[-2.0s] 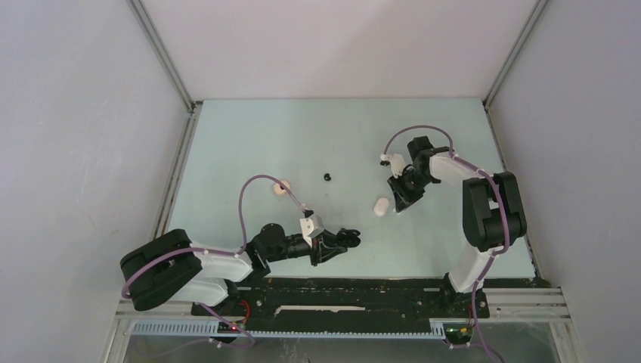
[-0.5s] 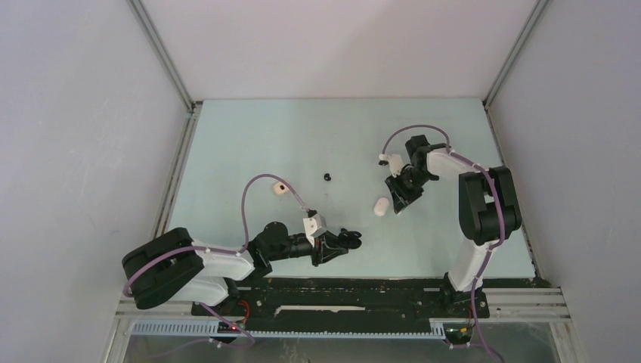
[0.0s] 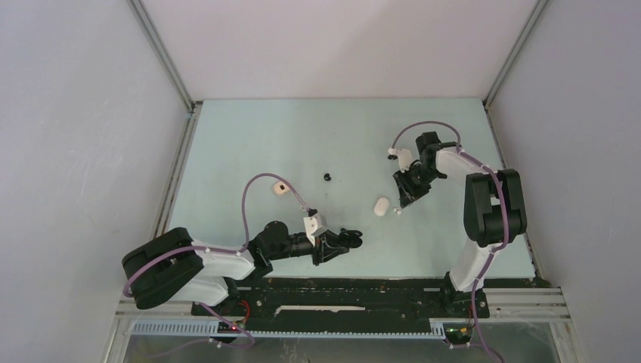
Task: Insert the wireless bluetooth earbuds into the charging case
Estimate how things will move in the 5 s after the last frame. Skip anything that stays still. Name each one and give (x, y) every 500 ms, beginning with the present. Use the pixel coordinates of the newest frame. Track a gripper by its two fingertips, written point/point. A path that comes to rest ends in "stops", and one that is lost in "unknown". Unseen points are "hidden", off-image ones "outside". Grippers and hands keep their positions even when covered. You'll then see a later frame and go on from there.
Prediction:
robot's right gripper: (402, 206)/(406, 203) (399, 209)/(404, 206) (398, 211)/(402, 208) (396, 212)/(399, 210) (396, 211)/(397, 210) (396, 210)/(396, 210) (399, 192)/(399, 192) (392, 210)/(392, 210) (369, 230)/(369, 230) (345, 239)/(345, 239) (339, 240)/(339, 240)

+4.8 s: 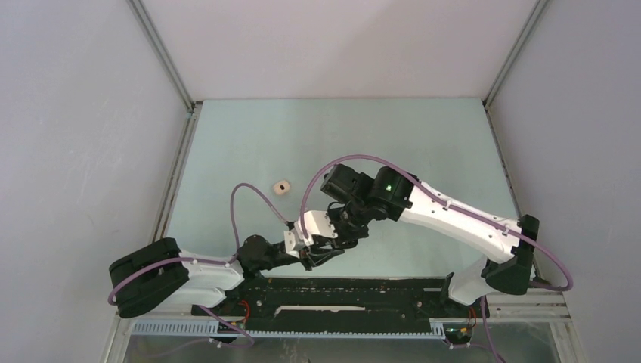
robot's right gripper: (341, 239)/(341, 239) (339, 239)/(338, 238) (338, 237)/(338, 237) (338, 236)/(338, 235) (336, 238)/(336, 237) (334, 238)/(334, 238) (334, 240)/(333, 236) (337, 233)/(335, 226) (344, 239)/(343, 237) (336, 245)/(333, 240) (333, 243)/(331, 238)

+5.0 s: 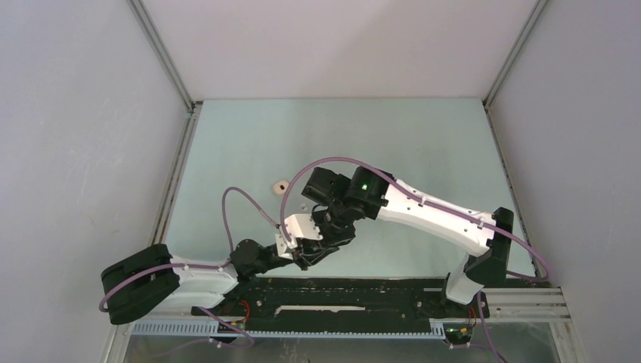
black charging case: (338, 238) (338, 237) (338, 235) (335, 229) (331, 225) (326, 221) stops
robot's left gripper: (337, 240)/(339, 246) (337, 239)/(339, 245) (337, 238)/(339, 243) (333, 231)/(335, 236) (331, 230)/(334, 236) (325, 224)/(328, 229) stops
robot's right gripper: (333, 243)/(330, 238) (331, 238)/(331, 238) (385, 202)/(385, 202) (401, 212)/(401, 211) (395, 208)/(399, 205) (358, 232)/(360, 230) (346, 232)/(348, 230) (342, 237)/(345, 234) (342, 236)/(345, 233) (343, 234)/(345, 232) (338, 221)/(339, 220)

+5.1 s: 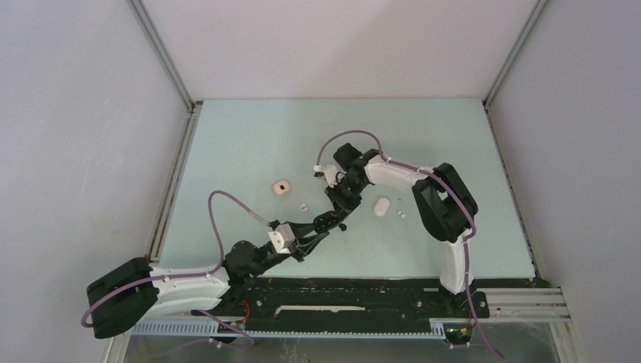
black charging case: (327, 222) (327, 222) (327, 223) (328, 224) (329, 225) (329, 225) (334, 230) hidden hidden hidden (337, 230)
black earbud: (343, 227) (343, 227) (343, 227) (342, 229) (347, 222) (357, 210) (375, 219) hidden hidden hidden hidden
robot's left gripper: (325, 225)/(328, 230) (326, 226)/(329, 231) (326, 227)/(329, 232) (327, 228)/(329, 233) (327, 228)/(330, 234) (327, 229)/(330, 234) (331, 233)/(333, 239) (337, 239)/(339, 244) (339, 237)/(341, 243) stops
robot's right gripper: (339, 221)/(340, 220) (345, 222)/(346, 221) (344, 225)/(346, 223) (342, 226)/(344, 224) (339, 229)/(340, 228) (349, 215)/(349, 214) (375, 218)/(375, 218) (368, 230)/(368, 230) (342, 228)/(342, 227) (333, 236)/(333, 236) (342, 222)/(342, 222)

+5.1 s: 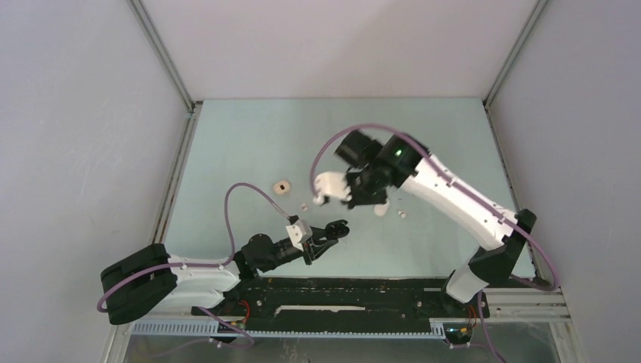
black charging case: (337, 230) (338, 236) (341, 242) (342, 245) (343, 246) (344, 246) (344, 246) (344, 246) (344, 246) (346, 243) (344, 238)
black earbud: hidden (381, 240) (368, 245) (366, 243) (366, 243) (366, 243) (365, 244) (365, 247) (366, 244) (374, 223) hidden
robot's left gripper: (335, 233)/(338, 239) (337, 239)/(339, 245) (339, 246)/(340, 253) (340, 248)/(342, 254) (342, 248)/(343, 254) (341, 249)/(343, 255) (341, 249)/(343, 255) (342, 249)/(343, 256) (341, 250)/(343, 256) (344, 245)/(345, 251) (342, 242)/(344, 248)
robot's right gripper: (367, 202)/(367, 202) (381, 239)/(381, 239) (365, 245)/(365, 245) (361, 239)/(362, 235) (362, 233)/(364, 229) (367, 238)/(368, 235) (366, 240)/(367, 237) (364, 244)/(365, 242) (365, 243)/(365, 243) (376, 216)/(376, 216) (378, 203)/(378, 203)

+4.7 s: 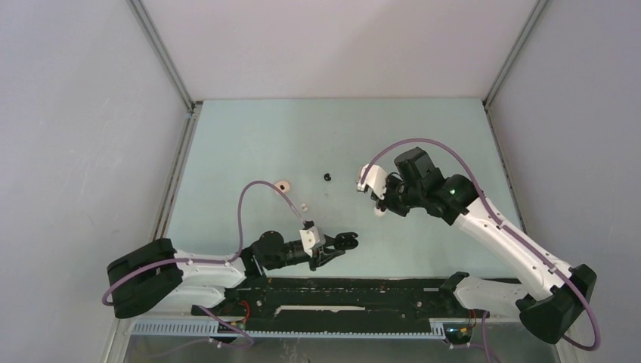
black charging case: (347, 241) (343, 236) hidden hidden hidden hidden hidden hidden hidden hidden (330, 224)
robot's left gripper: (343, 244)/(345, 250) (340, 238)/(342, 244) (332, 228)/(335, 233) stops
robot's right gripper: (382, 203)/(382, 203) (372, 193)/(372, 193) (344, 201)/(344, 201) (329, 212)/(329, 212) (322, 218)/(322, 218) (320, 221)/(320, 221) (322, 223)/(322, 223) (321, 223)/(321, 223) (321, 223)/(321, 223) (322, 226)/(320, 220) (356, 190)/(356, 179)

